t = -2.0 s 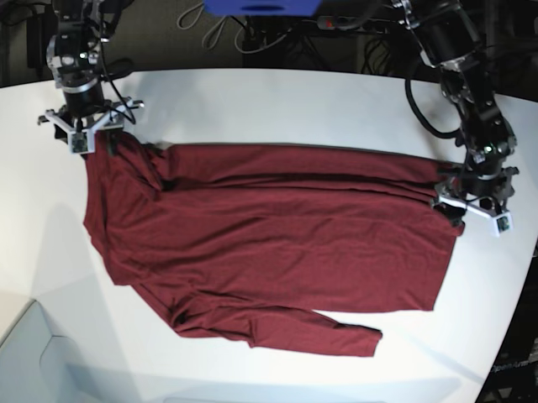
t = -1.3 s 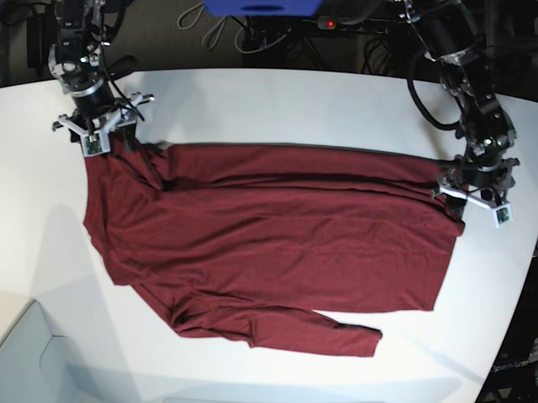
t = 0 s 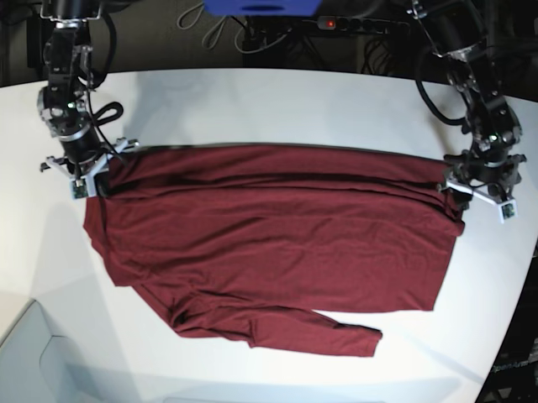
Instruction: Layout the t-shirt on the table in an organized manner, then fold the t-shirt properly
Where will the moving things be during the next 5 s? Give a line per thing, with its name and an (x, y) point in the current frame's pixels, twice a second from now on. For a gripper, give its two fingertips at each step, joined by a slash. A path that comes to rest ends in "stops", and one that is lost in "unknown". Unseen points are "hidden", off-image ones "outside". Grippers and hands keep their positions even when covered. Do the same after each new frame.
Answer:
dark red long-sleeve t-shirt: (269, 239) (269, 239) (267, 239) (271, 238) (272, 236) (279, 212) (280, 192) (282, 184) stops
robot's left gripper: (487, 201)/(460, 210) (493, 198)/(454, 211) (476, 189)/(439, 204) (467, 193)/(450, 200) (459, 190)/(457, 191) (465, 150)/(463, 151) (469, 118)/(467, 118) (474, 129)/(472, 129) (473, 127)/(471, 128) (476, 126)/(468, 128) (486, 124)/(458, 130)
robot's right gripper: (107, 196)/(105, 196) (116, 184)/(94, 188) (107, 170)/(80, 175) (110, 150)/(83, 156) (102, 150)/(93, 152) (93, 122)/(90, 123) (97, 101)/(94, 102) (104, 90)/(101, 90) (102, 86)/(99, 87) (110, 85)/(93, 88) (104, 93)/(82, 97)

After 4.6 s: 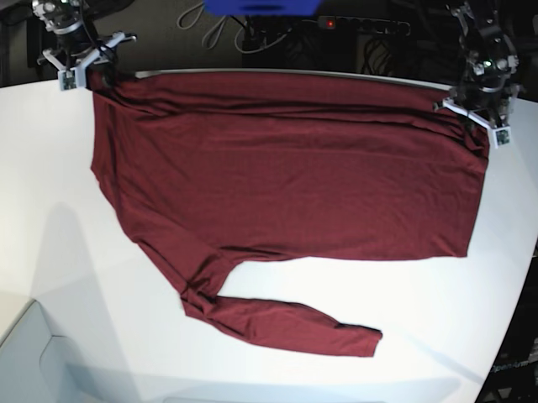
robot's left gripper: (480, 127)/(465, 130) (488, 121)/(455, 127) (501, 167)/(460, 177) (494, 219)/(456, 234) (506, 227)/(467, 242) (501, 233)/(466, 249) (480, 243)/(445, 253) (475, 247)/(441, 259) (467, 245)/(449, 251) (459, 249)/(458, 249) (457, 253)/(455, 254)
robot's right gripper: (112, 85)/(94, 87) (99, 97)/(73, 100) (81, 147)/(49, 148) (138, 236)/(106, 242) (161, 267)/(134, 269) (160, 256)/(133, 257) (158, 252)/(132, 253) (157, 249)/(130, 249) (148, 247)/(139, 248) (143, 248)/(141, 248) (136, 256)/(135, 256)

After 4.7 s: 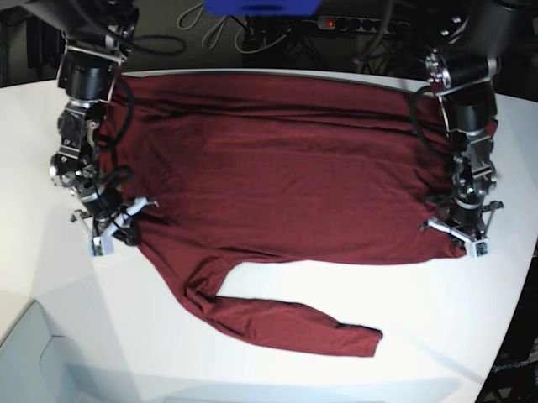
dark red long-sleeve t-shirt: (283, 186) (284, 183) (285, 176) (285, 168) (284, 165) (284, 165) (285, 164) (283, 161) (282, 156) (281, 149) (280, 146)
robot's left gripper: (454, 246)/(452, 247) (460, 253)/(458, 253) (466, 250)/(464, 250) (484, 233)/(482, 234) (479, 226)/(477, 226) (479, 226)/(477, 226) (479, 225)/(477, 225) (479, 223)/(477, 223) (480, 201)/(478, 201) (489, 193)/(487, 193) (484, 177)/(482, 177)
robot's right gripper: (139, 249)/(138, 249) (130, 255)/(128, 256) (129, 212)/(128, 212) (120, 194)/(119, 194) (154, 183)/(142, 188) (163, 192)/(140, 200) (151, 202)/(149, 202) (141, 183)/(140, 183) (131, 166)/(130, 167) (142, 139)/(141, 140) (151, 131)/(149, 132)

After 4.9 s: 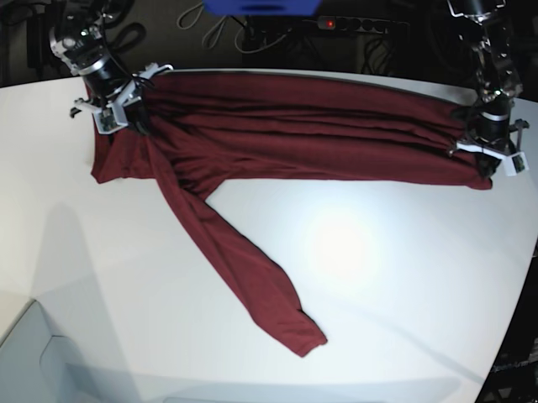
robot's left gripper: (484, 179)/(482, 179) (482, 174)/(480, 175) (481, 169)/(464, 175) (486, 168)/(461, 176) (505, 161)/(480, 170) (507, 167)/(482, 176) (507, 168)/(482, 178) (507, 168)/(482, 178) (507, 169)/(482, 178) (512, 182)/(486, 191) (512, 184)/(486, 193)
robot's right gripper: (150, 134)/(148, 135) (149, 124)/(148, 124) (139, 138)/(120, 146) (152, 196)/(123, 205) (201, 236)/(170, 250) (241, 258)/(213, 270) (225, 268)/(196, 273) (220, 266)/(206, 268) (212, 268)/(211, 268) (234, 270)/(232, 271) (316, 196)/(315, 198)

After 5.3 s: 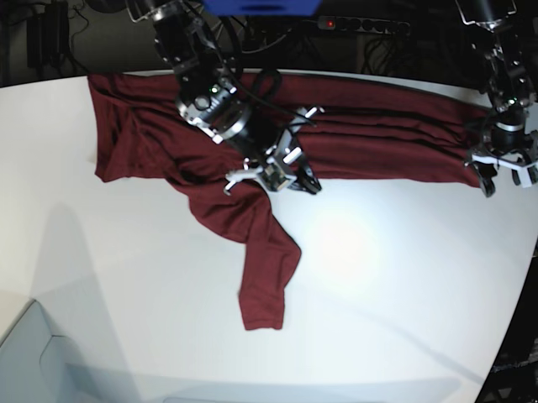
robot's left gripper: (512, 188)/(486, 197) (512, 189)/(486, 198) (512, 189)/(486, 198) (512, 189)/(486, 198) (512, 189)/(486, 198) (514, 195)/(487, 205) (516, 207)/(489, 218) (522, 226)/(495, 236) (520, 235)/(495, 248) (479, 246)/(450, 254) (409, 262)/(366, 259)
robot's right gripper: (314, 194)/(311, 196) (293, 194)/(273, 207) (279, 204)/(259, 216) (276, 202)/(263, 209) (271, 213)/(270, 214) (276, 217)/(275, 218) (298, 169)/(296, 170) (329, 132)/(328, 133) (350, 114)/(349, 116) (359, 115)/(358, 116) (364, 112)/(351, 125)

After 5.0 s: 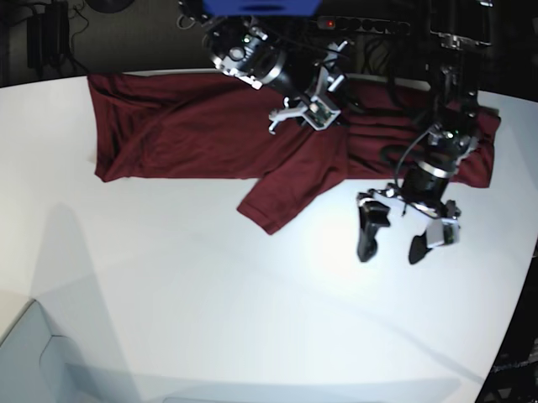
robot's left gripper: (409, 262)/(366, 259) (299, 257)/(251, 236) (263, 220)/(222, 188) (263, 217)/(223, 188) (254, 215)/(253, 215) (312, 262)/(311, 262) (439, 237)/(438, 238) (504, 185)/(503, 186) (504, 161)/(503, 162) (506, 161)/(499, 168) (524, 150)/(506, 168)
robot's right gripper: (364, 112)/(351, 125) (260, 131)/(245, 141) (194, 157)/(178, 164) (196, 157)/(180, 164) stops

